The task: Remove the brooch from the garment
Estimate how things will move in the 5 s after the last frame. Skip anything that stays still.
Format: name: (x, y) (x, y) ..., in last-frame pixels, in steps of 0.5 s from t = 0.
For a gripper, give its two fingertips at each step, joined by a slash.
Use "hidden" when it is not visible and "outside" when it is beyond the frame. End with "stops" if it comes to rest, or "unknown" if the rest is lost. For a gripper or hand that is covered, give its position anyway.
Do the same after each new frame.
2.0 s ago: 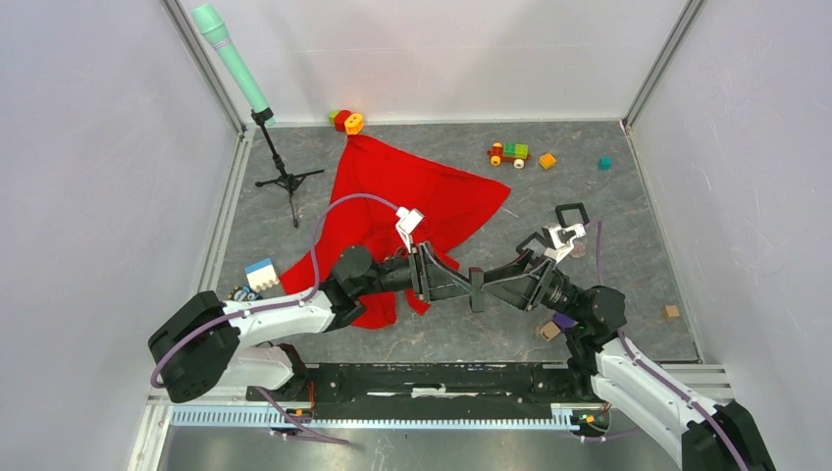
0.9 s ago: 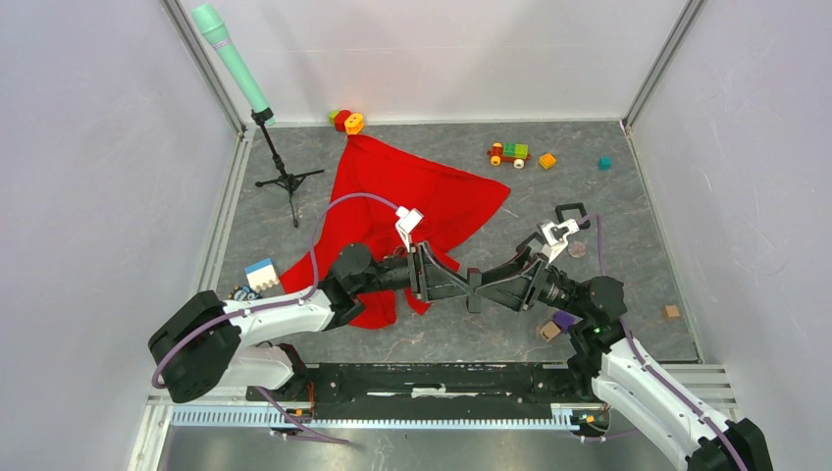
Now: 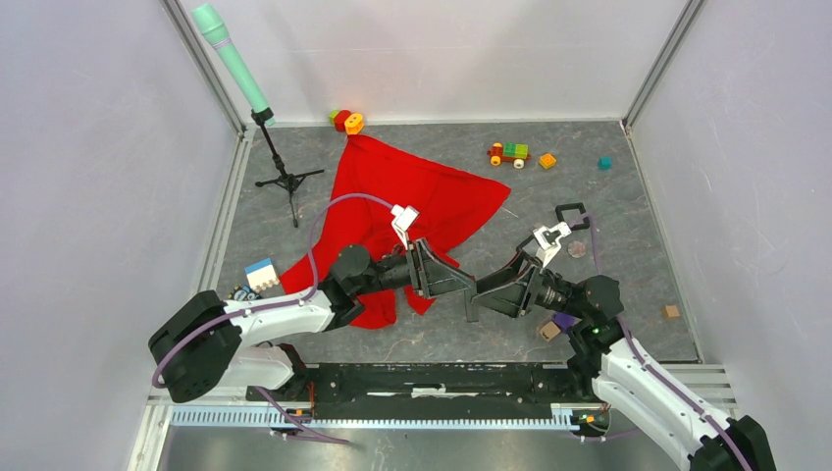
black square display frame: (471, 301) (472, 300) (473, 298) (475, 296) (475, 296) (463, 290) (453, 288) (440, 284) (433, 278) stops
robot's left gripper: (472, 277)/(474, 281) (472, 276)/(474, 282) (473, 277)/(475, 281) (473, 272)/(473, 277) (472, 272)/(471, 277) (453, 273)/(460, 275) (438, 274)/(451, 275) (422, 270)/(438, 266) stops
robot's right gripper: (471, 297)/(468, 287) (472, 294)/(469, 286) (473, 294)/(469, 285) (476, 289)/(470, 281) (476, 291)/(471, 280) (471, 281)/(479, 268) (480, 274)/(503, 267) (504, 254)/(536, 251) (550, 251)/(583, 260) (570, 239)/(597, 252) (569, 241)/(593, 252)

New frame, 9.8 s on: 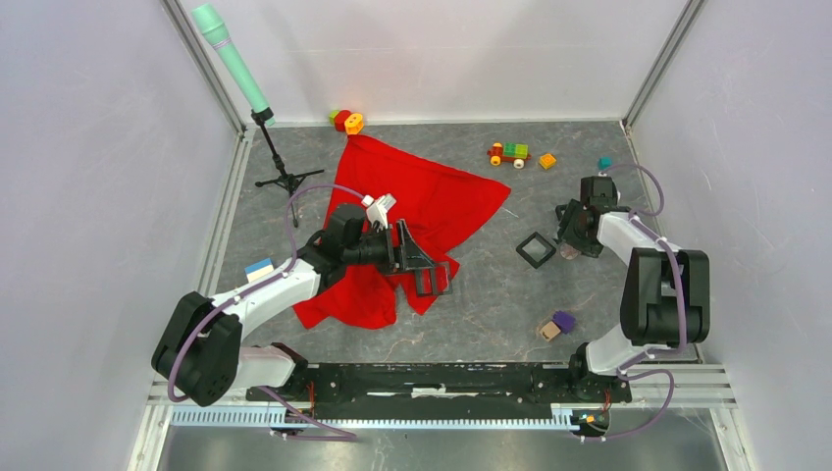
round brooch: (568, 251) (568, 251) (568, 251) (567, 250) (565, 249) (564, 248) (560, 246) (542, 239) (502, 227) (487, 220) (497, 221)
robot's right gripper: (561, 241)/(583, 251) (564, 245)/(581, 252) (559, 240)/(581, 249) (560, 245)/(579, 253) (560, 246)/(577, 254) (560, 245)/(574, 251) (558, 243)/(572, 249) (539, 237)/(551, 241) (497, 221)/(508, 224) (458, 221)/(473, 222) (479, 211)/(505, 209)

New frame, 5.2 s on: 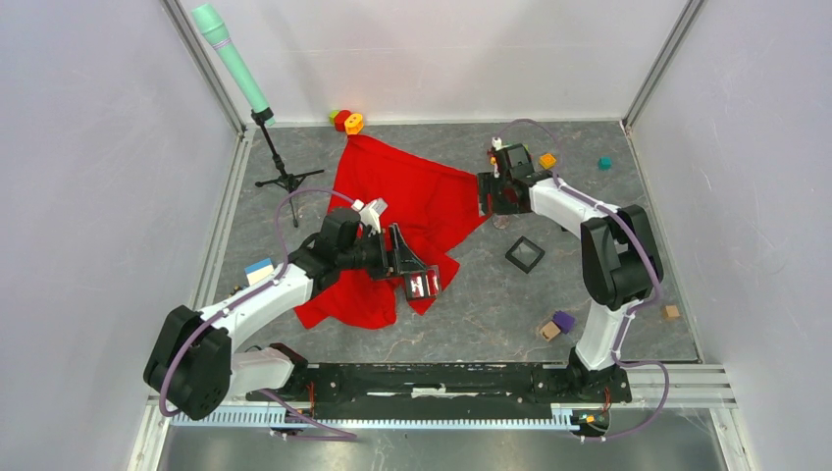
round brooch: (501, 221) (501, 221) (497, 222) (483, 228) (472, 234) (470, 245) (468, 250) (467, 242) (465, 231) (473, 232) (481, 241)
robot's right gripper: (485, 212)/(512, 210) (494, 222)/(518, 220) (492, 219)/(509, 217) (484, 219)/(497, 218) (463, 227)/(474, 225) (462, 228)/(485, 223) (468, 253)/(487, 246) (465, 243)/(472, 240) (457, 229)/(464, 227) (448, 202)/(468, 196) (477, 240)/(504, 237)

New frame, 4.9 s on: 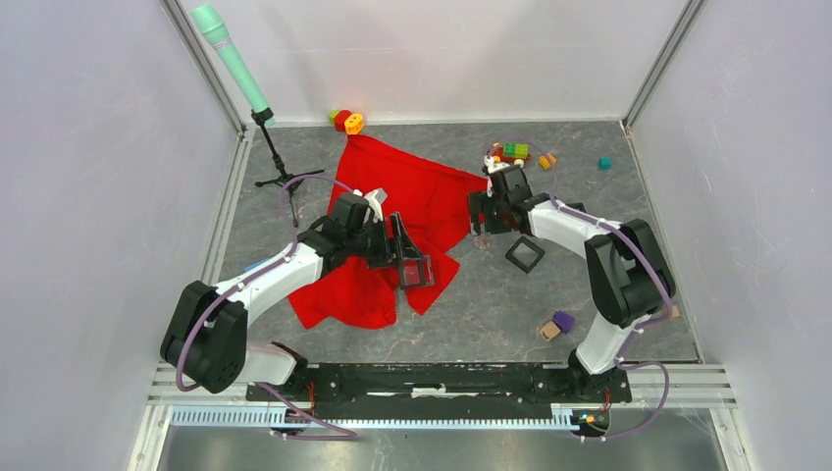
round brooch: (482, 241) (474, 242) (465, 243) (457, 244) (453, 244) (451, 239) (439, 237) (417, 237) (417, 250) (425, 264) (432, 276)
red garment: (391, 232) (391, 232) (391, 232) (391, 232) (390, 232) (390, 232) (387, 233) (382, 236) (378, 238) stops
black square display frame: (416, 272) (415, 270) (413, 269) (414, 260) (415, 246) (412, 247) (400, 246) (376, 243) (363, 244) (367, 254) (371, 262)
robot's left gripper: (400, 262)/(421, 256) (399, 260)/(420, 254) (399, 259)/(419, 254) (397, 255)/(418, 249) (399, 237)/(420, 232) (396, 237)/(418, 232) (393, 236)/(415, 231) (374, 237)/(396, 231) (344, 241)/(366, 232) (343, 250)/(365, 241) (353, 256)/(374, 247)
robot's right gripper: (472, 229)/(500, 225) (470, 239)/(486, 239) (460, 237)/(471, 239) (452, 237)/(464, 240) (448, 237)/(456, 239) (447, 238)/(453, 240) (440, 224)/(440, 224) (411, 217)/(411, 217) (412, 253)/(412, 253) (396, 278)/(402, 273) (441, 264)/(453, 257)

